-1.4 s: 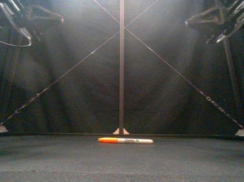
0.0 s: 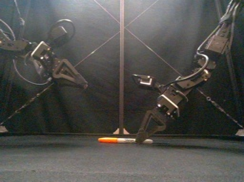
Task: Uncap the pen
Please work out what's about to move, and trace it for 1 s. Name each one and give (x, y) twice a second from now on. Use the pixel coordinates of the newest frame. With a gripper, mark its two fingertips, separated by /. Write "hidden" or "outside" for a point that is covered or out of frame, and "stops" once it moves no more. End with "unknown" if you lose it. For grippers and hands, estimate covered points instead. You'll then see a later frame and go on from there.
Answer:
orange-capped marker pen: (125, 141) (117, 124) (111, 113)
left gripper: (87, 84)/(85, 87) (90, 89)/(89, 94) (94, 101)/(92, 106)
right gripper: (138, 143)/(138, 141) (130, 126)/(130, 124) (124, 116)/(124, 114)

